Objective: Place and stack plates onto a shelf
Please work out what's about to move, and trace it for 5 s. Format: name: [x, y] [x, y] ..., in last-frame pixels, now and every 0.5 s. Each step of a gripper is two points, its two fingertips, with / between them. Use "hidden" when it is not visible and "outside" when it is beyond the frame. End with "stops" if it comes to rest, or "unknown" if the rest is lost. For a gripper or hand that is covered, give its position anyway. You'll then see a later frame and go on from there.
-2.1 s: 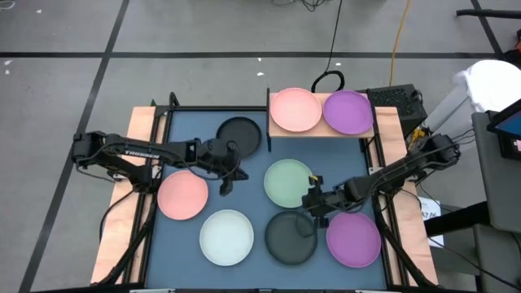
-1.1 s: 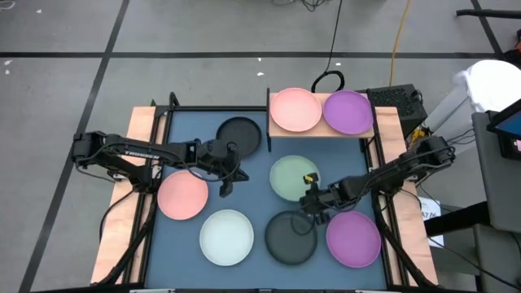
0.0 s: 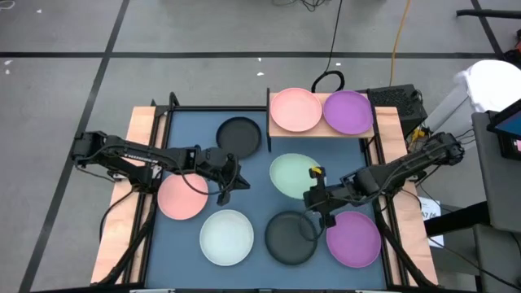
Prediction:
mint green plate: [297, 176] [305, 167] [317, 151] [327, 135] [338, 121] [348, 113] [350, 113] [353, 111] [354, 108] [351, 108] [349, 109]
robot's right gripper: [304, 199]/[304, 199] [312, 191]/[312, 191] [320, 174]/[320, 174] [326, 156]/[326, 156] [334, 142]/[334, 142] [340, 135]/[340, 135] [343, 135]/[343, 135] [339, 129]/[339, 129] [341, 127]/[341, 127] [338, 126]/[339, 126] [336, 126]/[336, 125]

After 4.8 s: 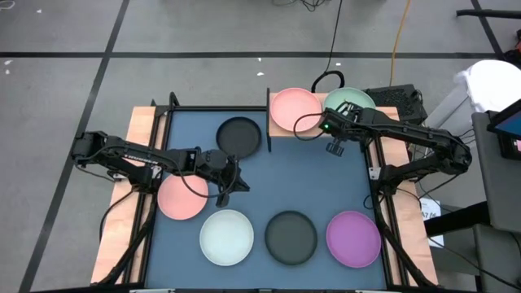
robot's left gripper: [249, 189]/[249, 191] [249, 190]/[249, 192] [249, 190]/[249, 192] [249, 192]/[248, 193] [249, 195]/[249, 197] [249, 208]/[248, 210] [257, 215]/[256, 217] [265, 233]/[260, 240] [271, 244]/[263, 248] [269, 242]/[266, 244] [267, 238]/[265, 239]
robot's right gripper: [337, 127]/[337, 126] [336, 127]/[339, 123] [339, 130]/[343, 124] [340, 135]/[344, 129] [331, 153]/[335, 148] [325, 174]/[328, 168] [324, 182]/[326, 176] [326, 194]/[328, 188] stops

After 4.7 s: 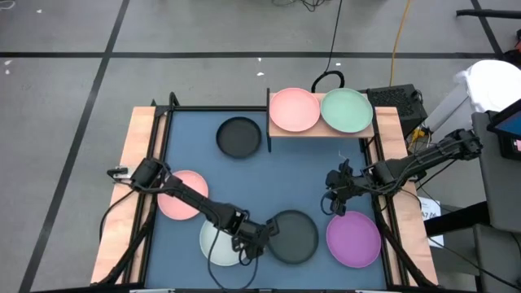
dark gray plate: [292, 237] [293, 230] [294, 224] [295, 195] [300, 158] [298, 119] [296, 101] [298, 96] [300, 91] [298, 98] [296, 104]
robot's left gripper: [268, 240]/[265, 241] [267, 238]/[267, 238] [269, 233]/[269, 233] [271, 209]/[271, 209] [279, 175]/[278, 175] [280, 137]/[280, 138] [283, 121]/[283, 121] [294, 107]/[293, 107] [289, 114]/[289, 115] [287, 123]/[286, 124] [284, 124]/[283, 125]

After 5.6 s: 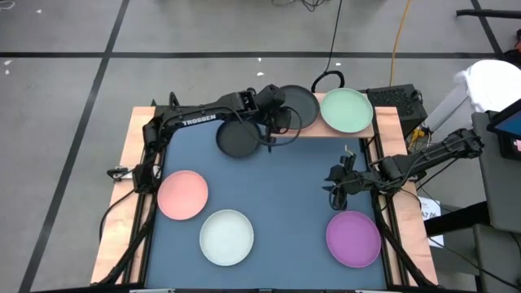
robot's left gripper: [286, 121]/[285, 127] [283, 119]/[282, 125] [272, 101]/[272, 107] [269, 101]/[269, 107] [268, 101]/[269, 107] [251, 121]/[251, 127] [240, 152]/[240, 158] [223, 173]/[223, 179] [226, 184]/[226, 190] stops
robot's right gripper: [322, 187]/[323, 181] [322, 187]/[323, 181] [322, 188]/[324, 182] [322, 190]/[323, 184] [321, 193]/[322, 187] [321, 198]/[322, 191] [324, 206]/[325, 200] [329, 223]/[330, 218] [333, 247]/[335, 242] [333, 259]/[338, 255] [333, 259]/[336, 254]

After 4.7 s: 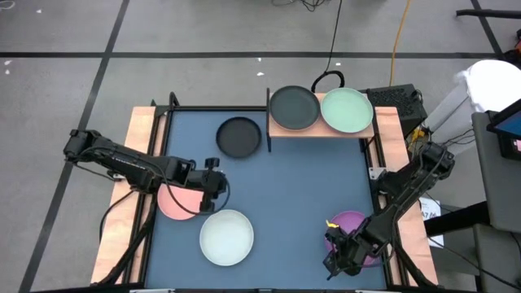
purple plate: [353, 238] [353, 238] [350, 238] [344, 233] [328, 222] [317, 212] [310, 213] [310, 218] stops
robot's right gripper: [331, 263]/[335, 259] [332, 259]/[335, 255] [331, 259]/[332, 259] [332, 258]/[332, 257] [322, 245]/[322, 245] [311, 222]/[311, 222] [310, 227]/[310, 227] [317, 257]/[317, 247] [320, 256]/[318, 249] [319, 252]/[317, 244] [319, 250]/[317, 244]

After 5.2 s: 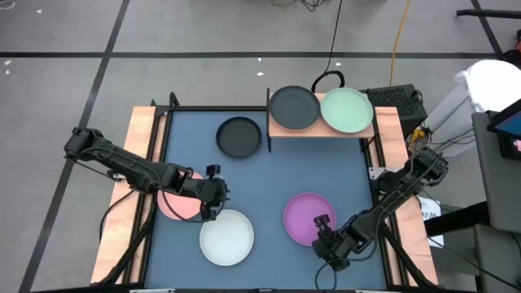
purple plate: [310, 220] [309, 220] [308, 205] [299, 179] [291, 153] [290, 136] [291, 121] [293, 106] stops
robot's left gripper: [230, 192]/[230, 199] [231, 193]/[230, 199] [231, 193]/[230, 199] [227, 203]/[227, 210] [218, 223]/[216, 230] [214, 233]/[212, 240] stops
robot's right gripper: [319, 248]/[317, 244] [319, 245]/[319, 245] [317, 230]/[317, 230] [307, 205]/[307, 205] [300, 179]/[300, 179] [298, 154]/[298, 154] [297, 127]/[297, 127] [296, 123]/[296, 123] [296, 127]/[296, 127] [297, 125]/[297, 124] [299, 127]/[298, 123]

